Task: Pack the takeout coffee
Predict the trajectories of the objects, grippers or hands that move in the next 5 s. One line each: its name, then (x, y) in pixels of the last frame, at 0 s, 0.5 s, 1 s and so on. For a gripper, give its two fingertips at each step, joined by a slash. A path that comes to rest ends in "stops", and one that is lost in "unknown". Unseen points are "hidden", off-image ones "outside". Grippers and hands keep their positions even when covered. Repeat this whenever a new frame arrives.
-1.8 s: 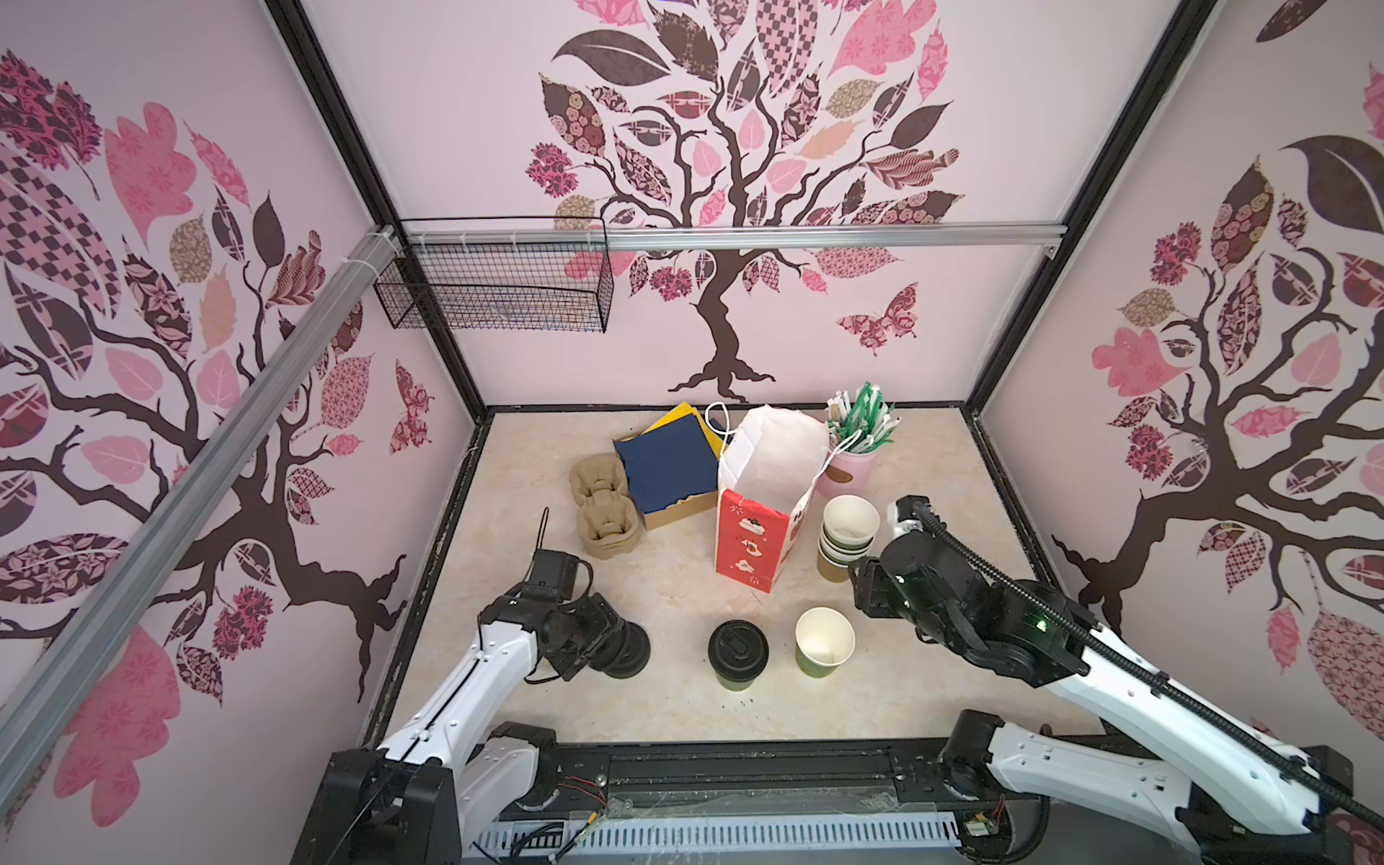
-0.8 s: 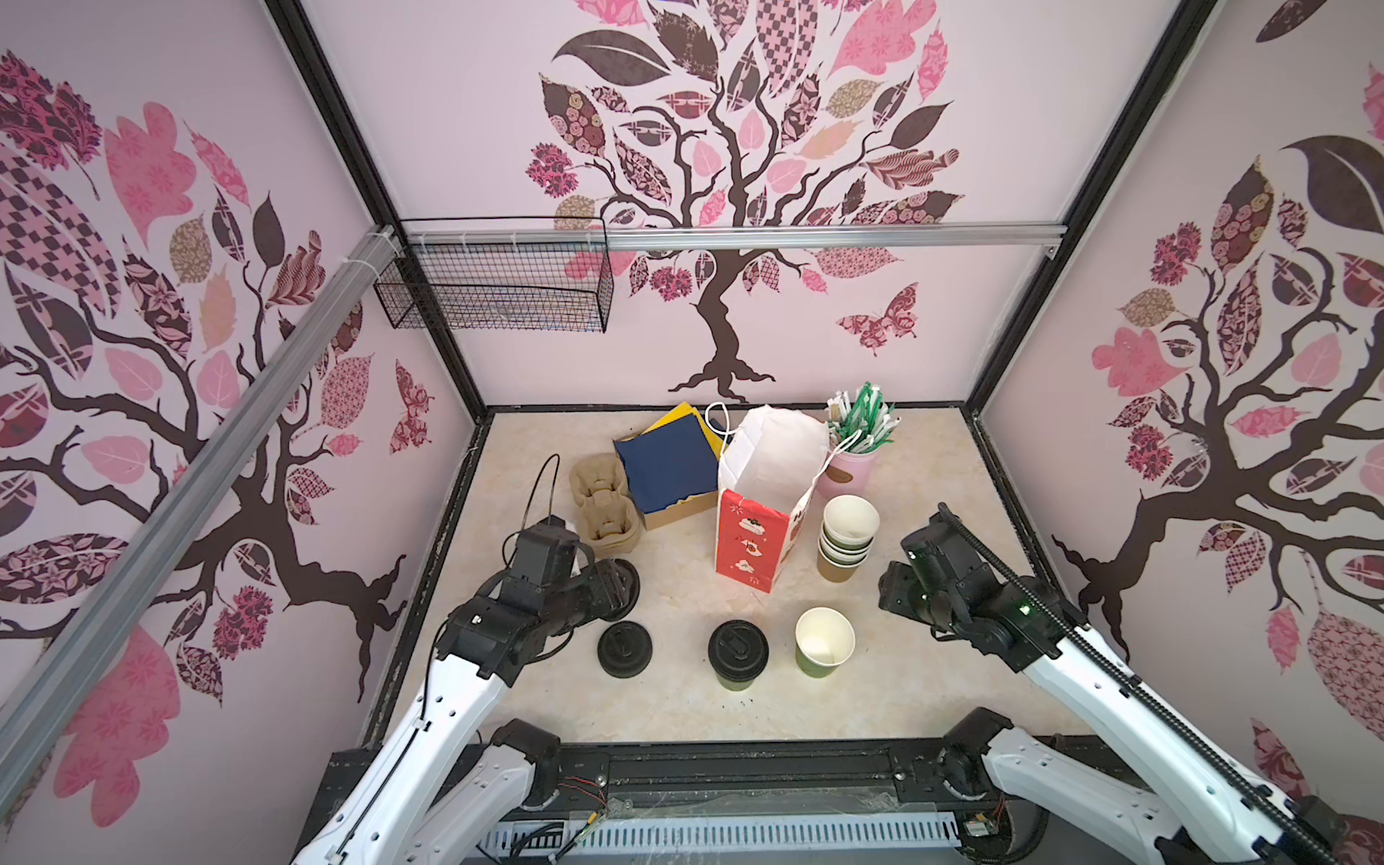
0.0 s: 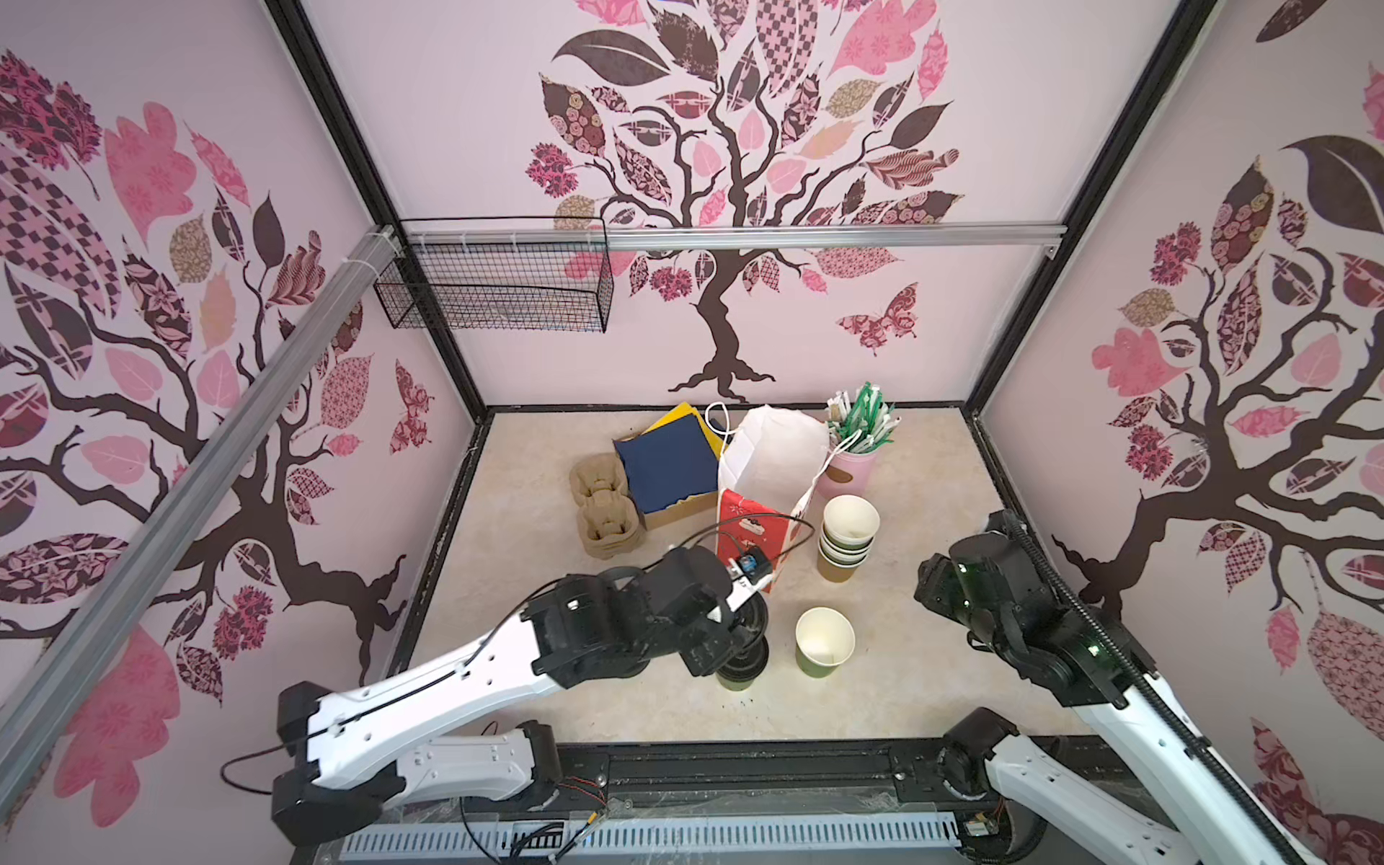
black cup lid: (740, 612) (797, 633) (820, 634) stops
robot's left gripper: (721, 596)/(746, 634) (792, 607)/(807, 649) (817, 612)/(833, 651) (830, 600)/(847, 637) (829, 603)/(846, 640) (823, 606)/(839, 643) stops
robot's right gripper: (921, 566)/(958, 582) (992, 550)/(1031, 573) (997, 554)/(1038, 577) (990, 558)/(1031, 581) (990, 558)/(1031, 581) (989, 559)/(1030, 583) (989, 560)/(1030, 584) (982, 561)/(1023, 584) (982, 561)/(1023, 584) (978, 563)/(1018, 587) (907, 609)/(942, 629)

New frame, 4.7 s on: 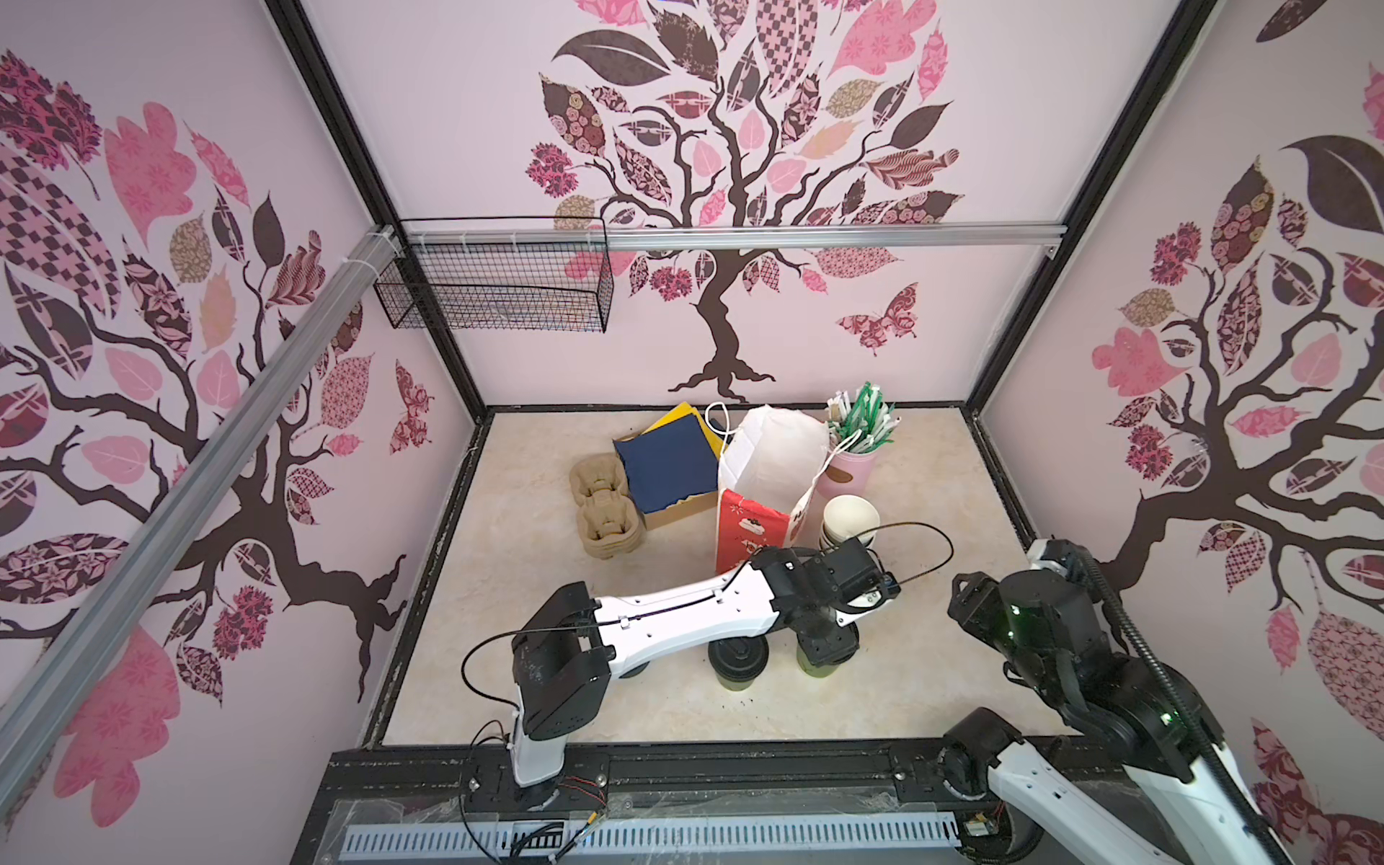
robot's left gripper: (821, 615)/(839, 650) (821, 616)/(839, 651) (821, 617)/(838, 652) (820, 615)/(839, 653) (819, 612)/(841, 657) (814, 606)/(842, 656) (798, 587)/(826, 617) (790, 608)/(816, 631) (795, 617)/(813, 633) stops
robot's right gripper: (956, 577)/(994, 600) (883, 627)/(915, 646) (854, 633)/(881, 654) (843, 635)/(864, 652) (843, 635)/(862, 650) (842, 636)/(863, 651) (839, 635)/(866, 653) stops

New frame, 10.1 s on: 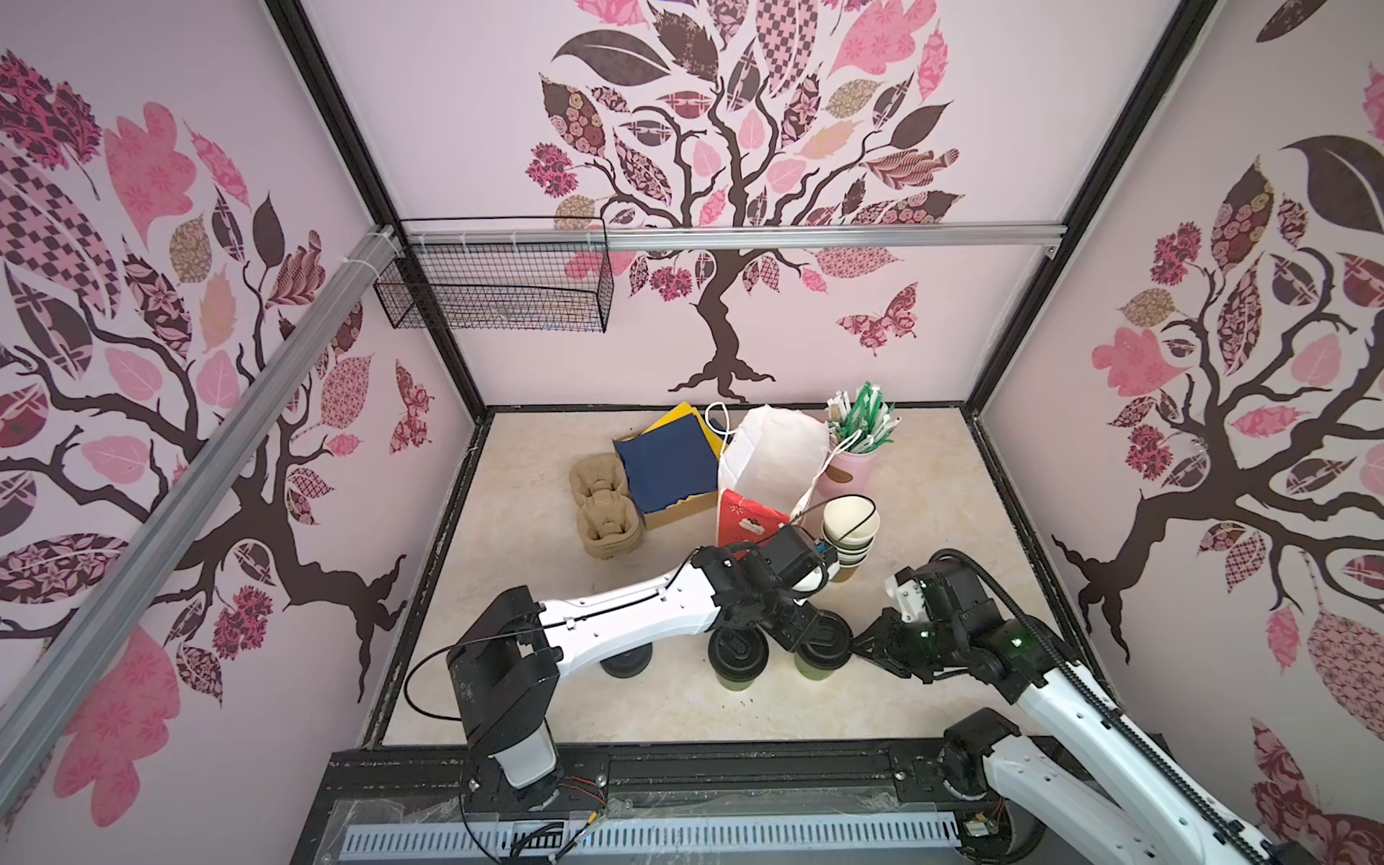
robot's left gripper: (799, 621)/(813, 633) (798, 621)/(813, 634) (796, 619)/(815, 635) (797, 615)/(821, 635) (770, 544)/(801, 567) (622, 481)/(664, 479) (587, 489)/(625, 475) (582, 504)/(614, 491) stops
robot's right gripper: (849, 648)/(855, 652) (847, 647)/(860, 656) (843, 626)/(866, 641) (840, 628)/(865, 644) (873, 583)/(901, 598) (895, 506)/(931, 520) (882, 506)/(919, 520) (871, 496)/(908, 509) stops

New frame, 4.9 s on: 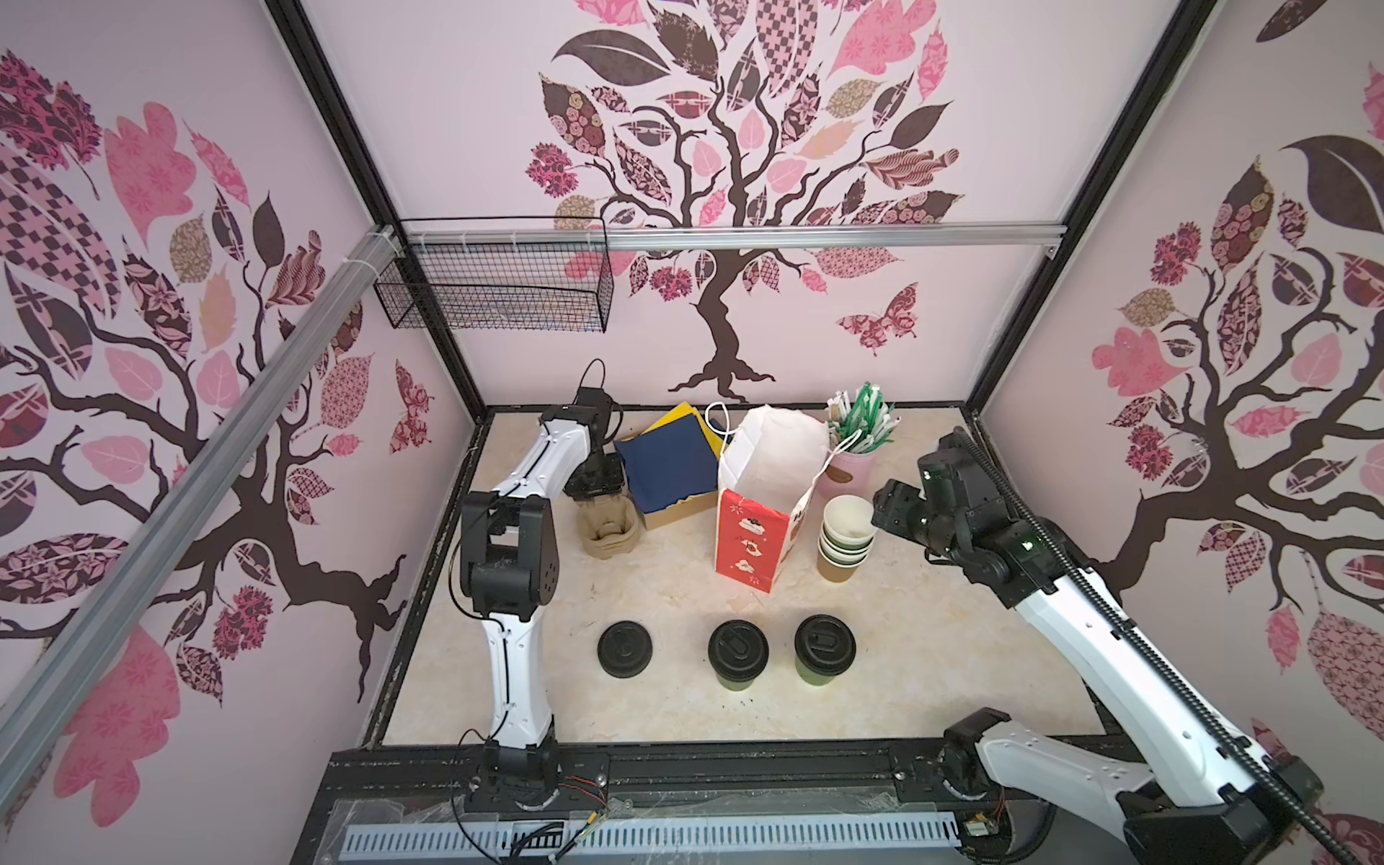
brown pulp cup carrier: (603, 500) (601, 500) (600, 493) (593, 482) (609, 479) (666, 465) (733, 441) (729, 430) stops
robot's left gripper: (588, 496)/(608, 492) (590, 494)/(604, 492) (586, 479)/(600, 477) (578, 466)/(593, 463) (589, 477)/(605, 475) (664, 446)/(681, 448) (725, 430)/(741, 433) (721, 418)/(737, 421) (708, 417)/(725, 420) stops
robot's right gripper: (875, 496)/(913, 510) (876, 498)/(914, 513) (878, 505)/(916, 522) (882, 506)/(920, 522) (863, 485)/(900, 501) (852, 478)/(888, 493) (843, 470)/(875, 485) (804, 479)/(832, 490) (806, 478)/(817, 482) (807, 484)/(808, 485) (798, 491)/(799, 491)

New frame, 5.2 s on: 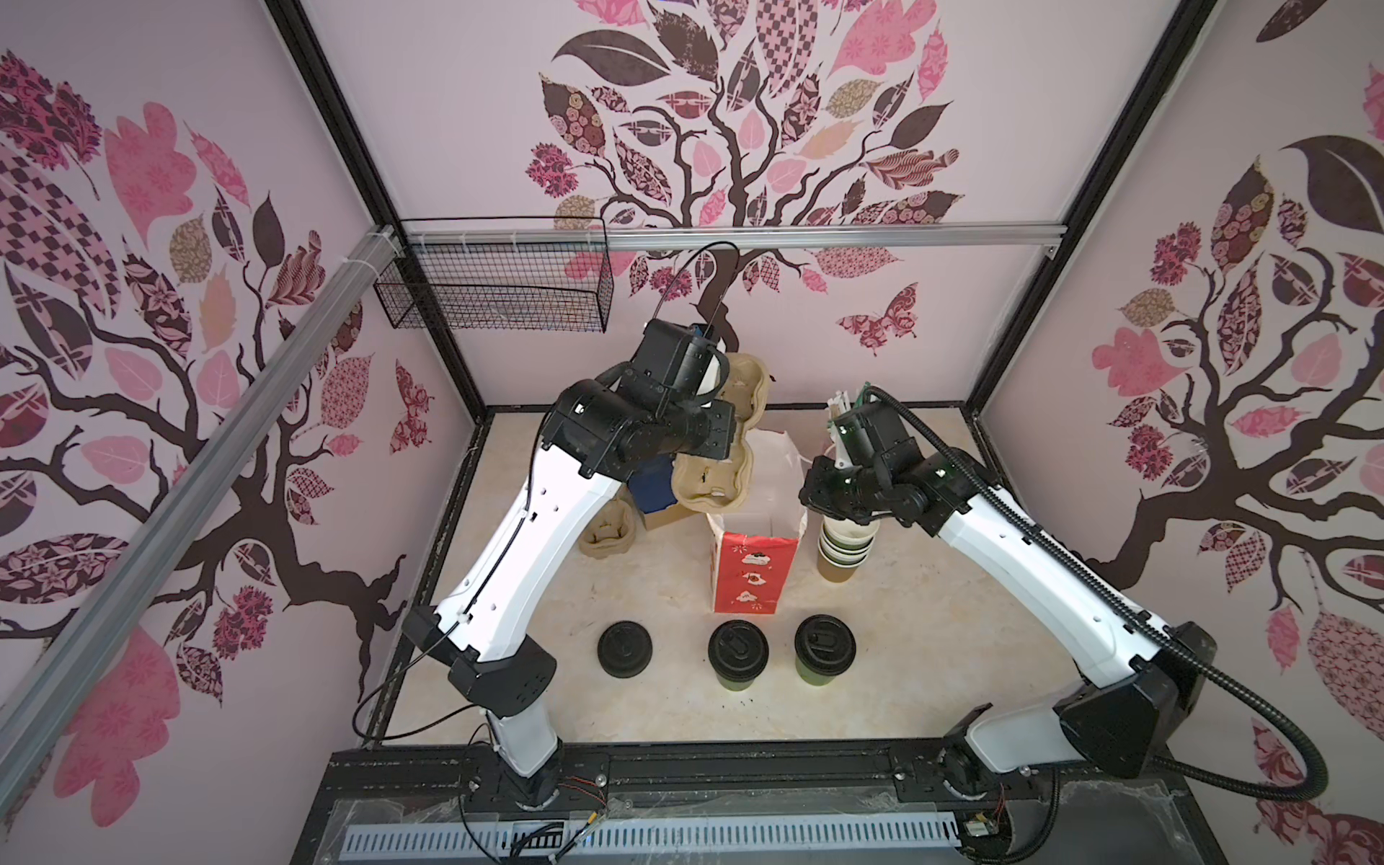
brown pulp cup carrier: (720, 432) (727, 434) (735, 435) (738, 448) (746, 468) (750, 484) (750, 490) (749, 493) (748, 498) (748, 508) (748, 521)
robot's left gripper: (710, 421)/(727, 424) (714, 424)/(731, 427) (732, 422)/(748, 424) (727, 436)/(743, 433) (738, 461)/(754, 457) (731, 468)/(747, 464) (732, 476)/(748, 474) (732, 482)/(748, 479) (735, 490)/(750, 488) (731, 503)/(746, 502) (734, 514)/(748, 513)
robot's right gripper: (799, 494)/(802, 496) (805, 485)/(840, 496) (864, 447)/(902, 462) (849, 445)/(886, 459) (851, 445)/(890, 456) (856, 445)/(895, 455) (856, 451)/(895, 459) stops

